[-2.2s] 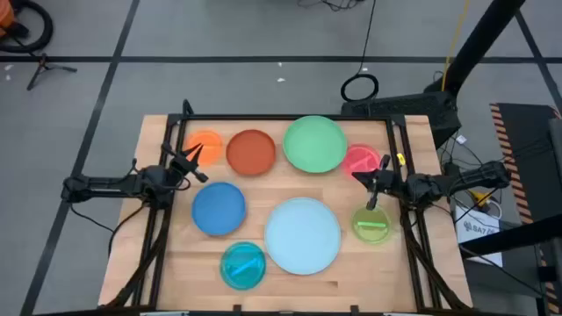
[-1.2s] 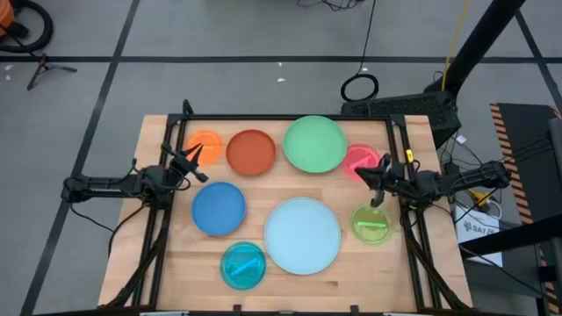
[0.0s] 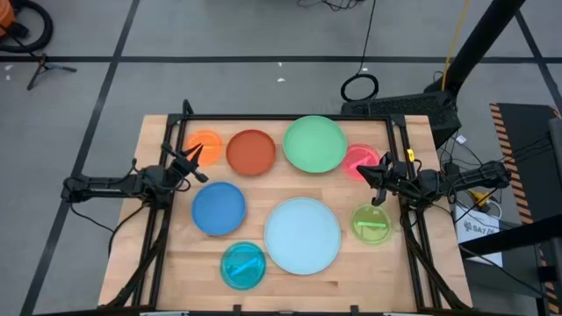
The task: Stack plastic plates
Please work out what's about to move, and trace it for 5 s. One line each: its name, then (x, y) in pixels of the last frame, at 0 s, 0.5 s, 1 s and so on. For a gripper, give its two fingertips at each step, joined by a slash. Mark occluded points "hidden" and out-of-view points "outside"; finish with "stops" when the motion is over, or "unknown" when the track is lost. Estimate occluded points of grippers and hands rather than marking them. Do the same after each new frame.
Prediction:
robot's left gripper: (203, 144)/(204, 146) (212, 151)/(213, 153) (202, 142)/(202, 142) (212, 145)/(212, 146) (250, 147)/(251, 149) (284, 153)/(285, 155) (303, 160)/(303, 162) (305, 156)/(305, 158) (306, 159)/(306, 161) (304, 158)/(305, 164) (305, 160)/(306, 171)
robot's right gripper: (357, 168)/(357, 168) (357, 168)/(357, 168) (355, 168)/(355, 168) (360, 147)/(360, 147) stops

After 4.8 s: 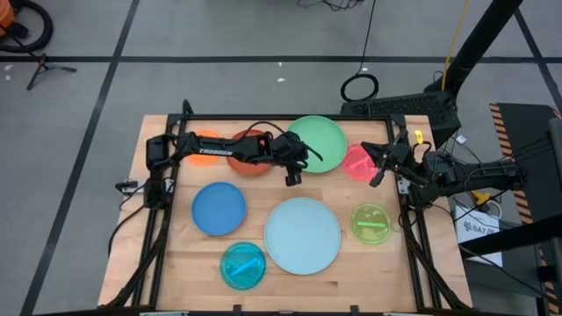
large green plate: (314, 144) (314, 144) (314, 144) (314, 144) (314, 144) (316, 144) (315, 144) (313, 144) (310, 144) (307, 144) (312, 170)
robot's left gripper: (303, 156)/(305, 166) (309, 164)/(309, 176) (311, 163)/(312, 174) (309, 164)/(310, 175) (309, 164)/(309, 175) (306, 165)/(306, 176) (306, 168)/(306, 173) (306, 170)/(306, 171) (308, 171)/(308, 172) (307, 176)/(307, 177) (306, 205)/(306, 206)

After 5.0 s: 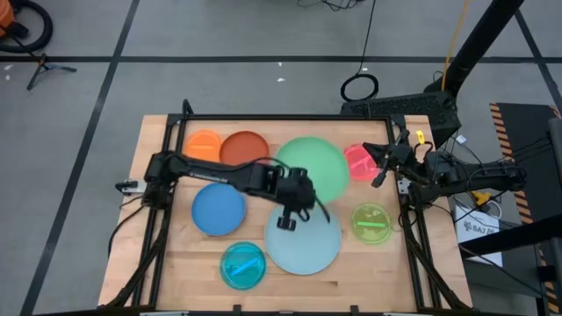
large green plate: (312, 170) (307, 209) (307, 223) (306, 231) (304, 232) stops
robot's left gripper: (306, 205)/(306, 206) (299, 244)/(299, 245) (300, 256)/(299, 257) (300, 263)/(300, 264) (297, 263)/(297, 264) (297, 261)/(297, 263) (297, 260)/(296, 265) (282, 240)/(280, 247) (261, 207)/(260, 213) (247, 159)/(248, 164) (229, 135)/(233, 138)
robot's right gripper: (363, 144)/(363, 144) (361, 148)/(361, 148) (356, 165)/(356, 165) (355, 167)/(355, 167) (355, 167)/(355, 167) (355, 167)/(355, 167) (355, 167)/(355, 167) (354, 167)/(354, 167) (340, 163)/(340, 163) (336, 147)/(336, 147) (336, 135)/(336, 135)

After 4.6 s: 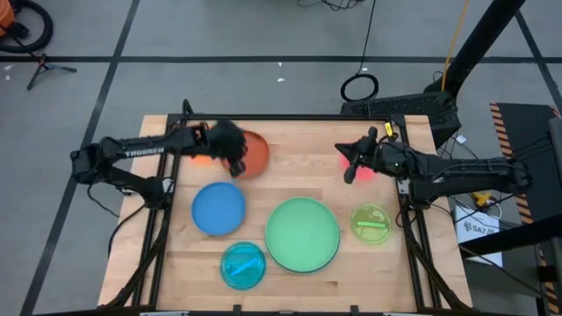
robot's left gripper: (243, 150)/(245, 154) (229, 134)/(232, 137) (233, 132)/(235, 135) (231, 131)/(234, 134) (230, 132)/(233, 135) (228, 132)/(233, 136) (228, 130)/(235, 136) (230, 131)/(236, 138) (228, 131)/(235, 138) (231, 136)/(238, 143) (235, 140)/(238, 143)
robot's right gripper: (335, 144)/(335, 144) (337, 134)/(337, 134) stops

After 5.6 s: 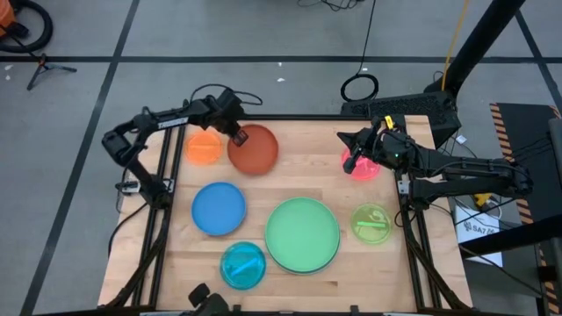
reddish-brown plate: (253, 149) (269, 173) (284, 197) (294, 213) (298, 223) (299, 226) stops
robot's left gripper: (238, 130)/(238, 131) (248, 133)/(248, 133) (271, 168)/(271, 168) (282, 193)/(283, 194) (282, 198)/(282, 199) (281, 198)/(283, 200) (256, 196)/(256, 199) (235, 189)/(235, 191) (229, 178)/(228, 180) (214, 186)/(214, 186) (218, 180)/(218, 182)

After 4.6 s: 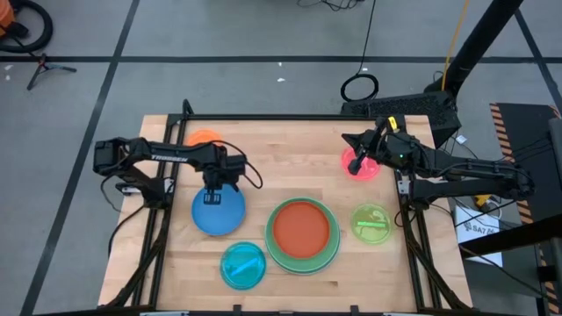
robot's left gripper: (215, 185)/(215, 186) (218, 179)/(218, 182) (225, 178)/(224, 183) (225, 176)/(225, 183) (226, 175)/(226, 182) (226, 175)/(226, 182) (227, 174)/(227, 184) (229, 178)/(228, 190) (224, 180)/(224, 192) (224, 183)/(224, 190) (223, 185)/(223, 185)

